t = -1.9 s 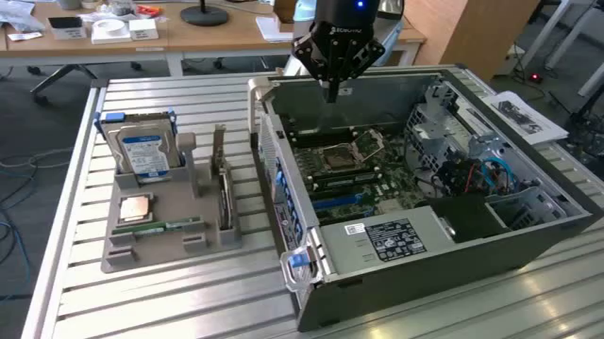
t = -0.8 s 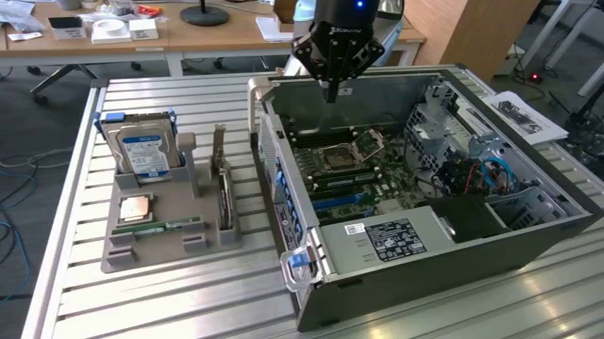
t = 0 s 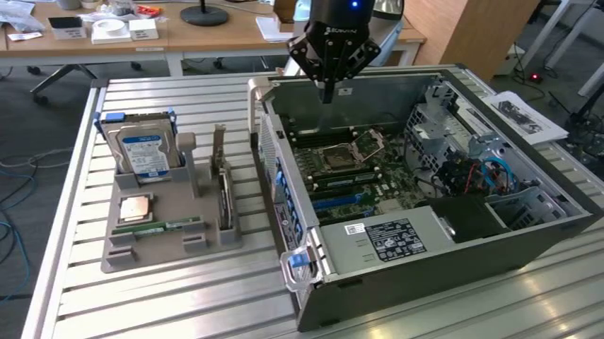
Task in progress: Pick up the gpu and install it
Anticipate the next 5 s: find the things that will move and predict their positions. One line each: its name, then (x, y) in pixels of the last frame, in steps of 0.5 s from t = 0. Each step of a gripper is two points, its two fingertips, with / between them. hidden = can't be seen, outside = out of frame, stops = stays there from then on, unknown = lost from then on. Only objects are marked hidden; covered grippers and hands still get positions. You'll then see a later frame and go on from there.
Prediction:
gripper: (325, 100)/(325, 100) (323, 100)/(323, 100) (320, 101)/(320, 101) (317, 101)/(317, 101) (315, 101)/(314, 101) (312, 102)/(311, 102) (308, 102)/(308, 102) (304, 103)/(303, 103) (298, 104)/(298, 104) (292, 105)/(291, 105) (285, 106)/(284, 106)

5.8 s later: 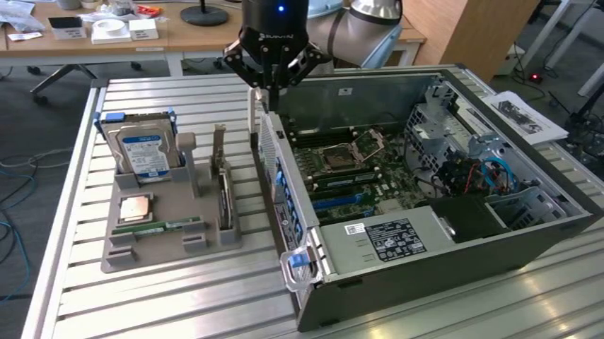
gripper: (273, 108)/(273, 108) (266, 109)/(266, 109) (261, 110)/(260, 110) (259, 110)/(258, 110) (259, 110)/(258, 110) (257, 110)/(256, 110) (250, 111)/(250, 111) (241, 111)/(240, 111) (234, 112)/(234, 112) stops

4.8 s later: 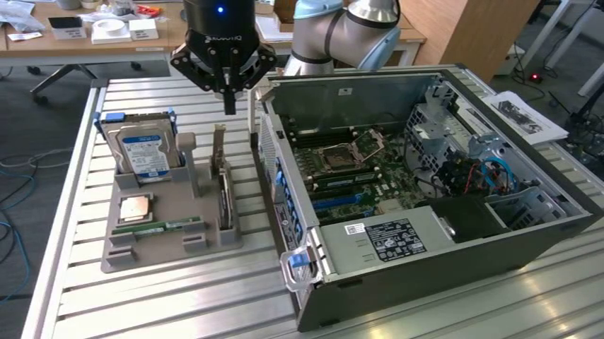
gripper: (231, 112)/(230, 112) (230, 112)/(230, 112) (230, 115)/(230, 115) (227, 117)/(227, 117) (221, 118)/(220, 118) (221, 119)/(220, 119) (221, 122)/(221, 123) (222, 127)/(221, 127) (221, 130)/(221, 130) (214, 132)/(214, 132) (213, 136)/(212, 136)

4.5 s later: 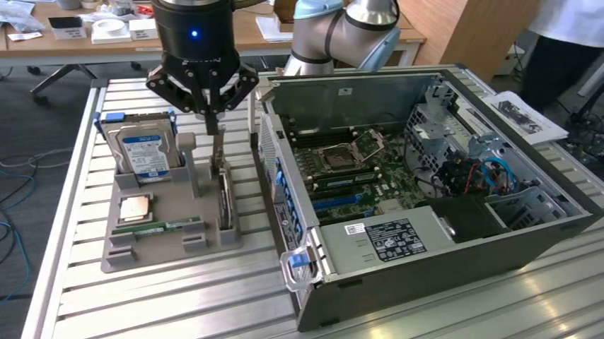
gripper: (214, 132)/(214, 132) (213, 136)/(212, 136) (213, 139)/(212, 139) (213, 139)/(212, 139) (213, 139)/(212, 139) (214, 139)/(211, 139) (221, 138)/(204, 139) stops

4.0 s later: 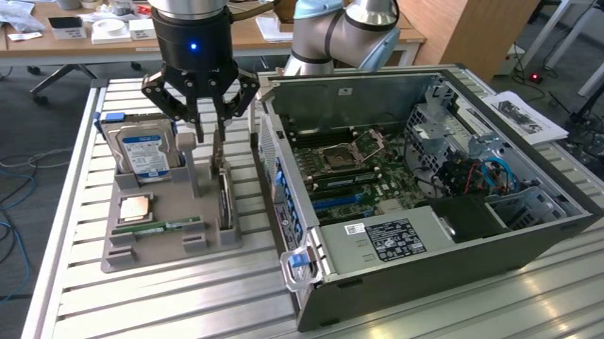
gripper: (222, 138)/(203, 139) (222, 138)/(203, 140) (222, 140)/(203, 142) (222, 142)/(204, 144) (222, 143)/(204, 144) (222, 144)/(204, 145) (223, 144)/(204, 146) (223, 146)/(204, 147) (223, 148)/(205, 150) stops

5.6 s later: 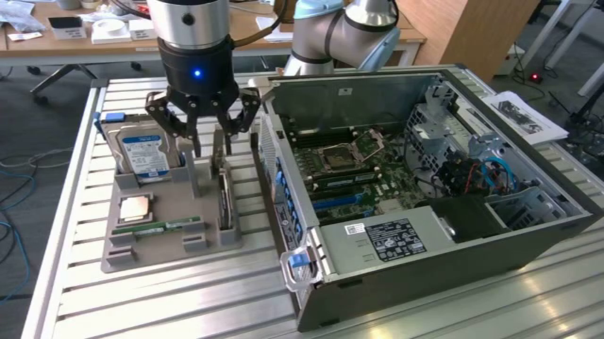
gripper: (227, 152)/(202, 154) (228, 152)/(201, 155) (228, 156)/(201, 159) (229, 161)/(202, 163) (229, 164)/(203, 167) (230, 164)/(204, 167) (233, 164)/(206, 166) (233, 166)/(207, 168) (233, 169)/(208, 172) (234, 173)/(208, 176) (234, 176)/(209, 179)

